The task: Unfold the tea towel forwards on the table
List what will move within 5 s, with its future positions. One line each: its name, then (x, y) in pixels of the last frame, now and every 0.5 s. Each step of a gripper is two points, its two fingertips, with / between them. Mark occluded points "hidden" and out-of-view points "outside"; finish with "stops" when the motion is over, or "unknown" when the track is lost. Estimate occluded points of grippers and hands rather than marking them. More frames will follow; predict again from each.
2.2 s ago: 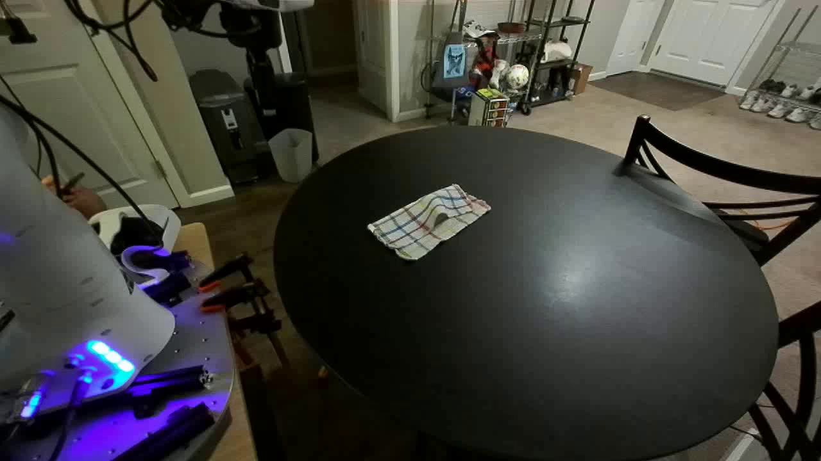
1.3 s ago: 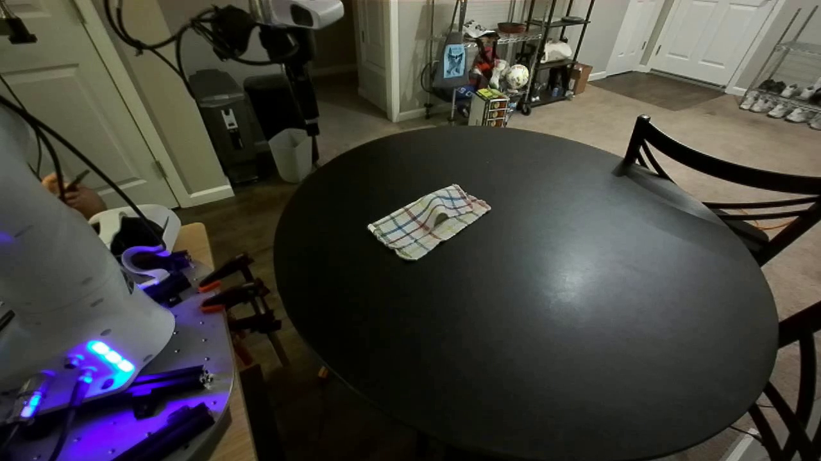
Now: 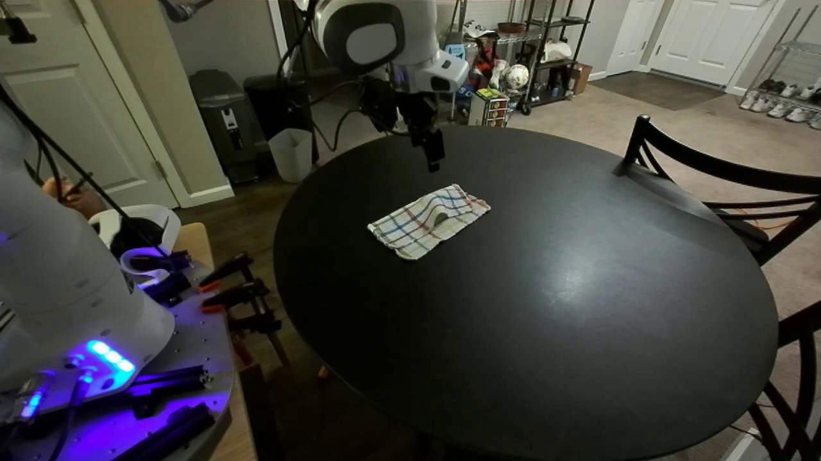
gripper: (432, 169)/(417, 146) (428, 166)/(412, 141) (430, 167)/(415, 142) (463, 185)/(448, 161) (479, 206)/(464, 182) (475, 219)/(464, 194) (460, 219)/(449, 195) (452, 227)/(443, 201) (448, 223)/(439, 195) (435, 215)/(429, 186) (431, 219)/(422, 190)

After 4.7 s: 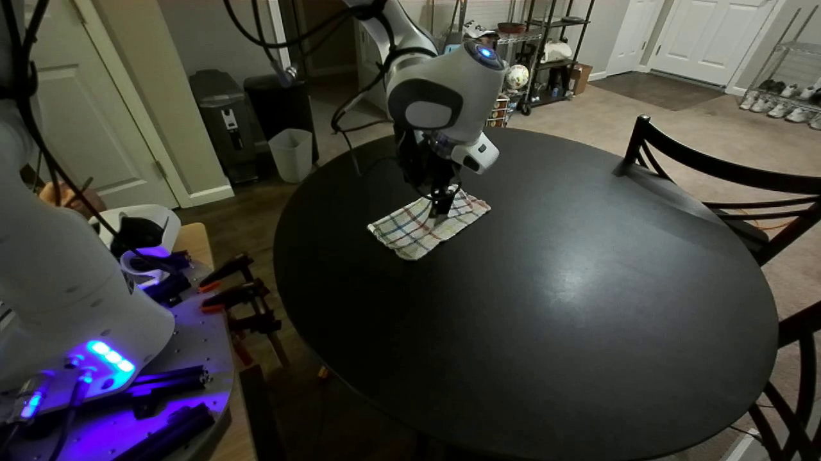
gripper: (432, 216)/(425, 187) (436, 220)/(425, 191) (444, 219)/(433, 192) (440, 214)/(435, 201) (443, 205)/(443, 204) (442, 189)/(442, 189) (408, 177)/(408, 177) (387, 180)/(386, 179) (398, 193)/(392, 187) (403, 196)/(390, 181) (408, 192)/(391, 174)

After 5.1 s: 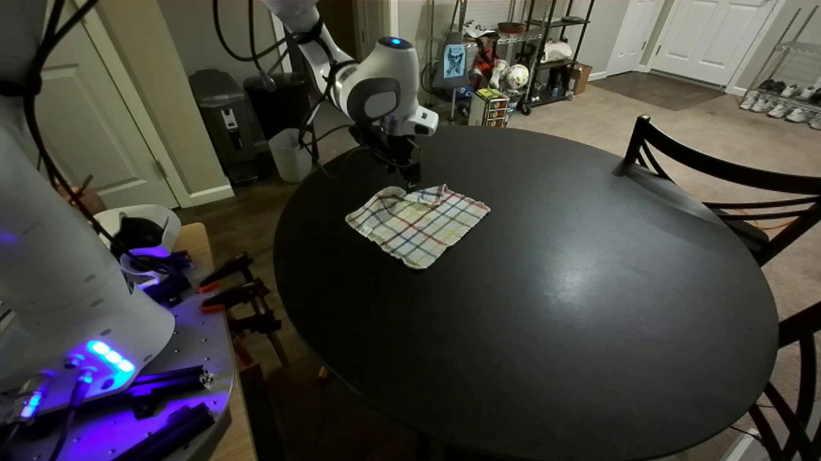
plaid tea towel: (418, 224) (417, 224) (417, 224) (417, 224) (417, 224) (417, 224) (423, 223) (435, 220) stops
gripper: (409, 191)/(392, 173) (432, 185)/(414, 168) (453, 193)/(436, 175) (447, 202)/(432, 183) (438, 203)/(424, 185) (431, 202)/(424, 191) (429, 197)/(428, 196) (456, 190)/(456, 189) (466, 196)/(462, 193) (460, 204)/(451, 193) (459, 196)/(452, 174)

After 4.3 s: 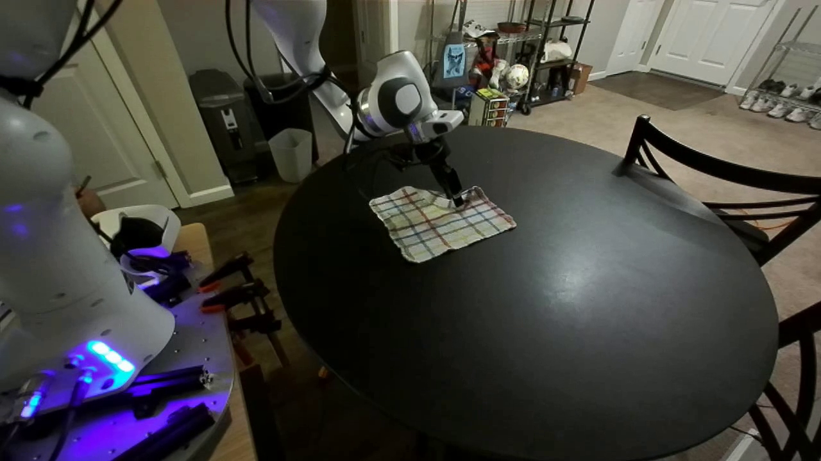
gripper: (460, 205)/(453, 198) (459, 196)/(450, 177) (463, 201)/(459, 177) (472, 207)/(470, 182) (486, 214)/(485, 188) (501, 220)/(498, 194) (504, 222)/(499, 197) (490, 229)/(484, 207) (480, 228)/(473, 207) (474, 223)/(465, 203) (459, 211)/(450, 192)

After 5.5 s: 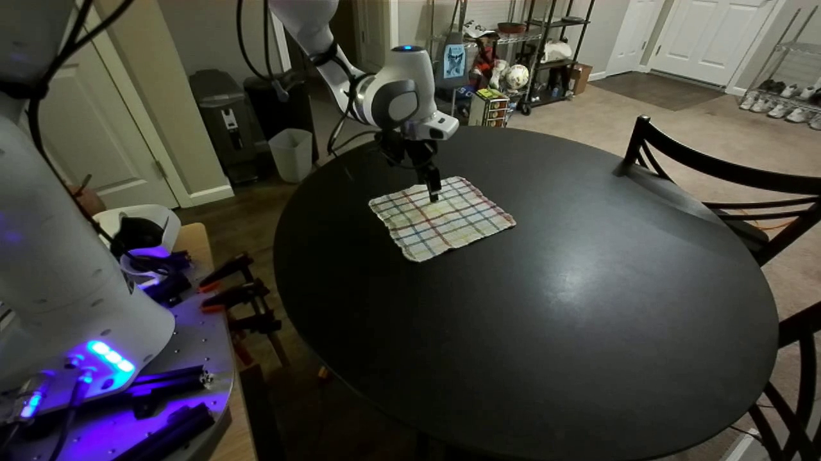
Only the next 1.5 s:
gripper: (434, 200)/(424, 183) (437, 202)/(427, 185) (434, 199)/(425, 182) (406, 184)/(398, 166)

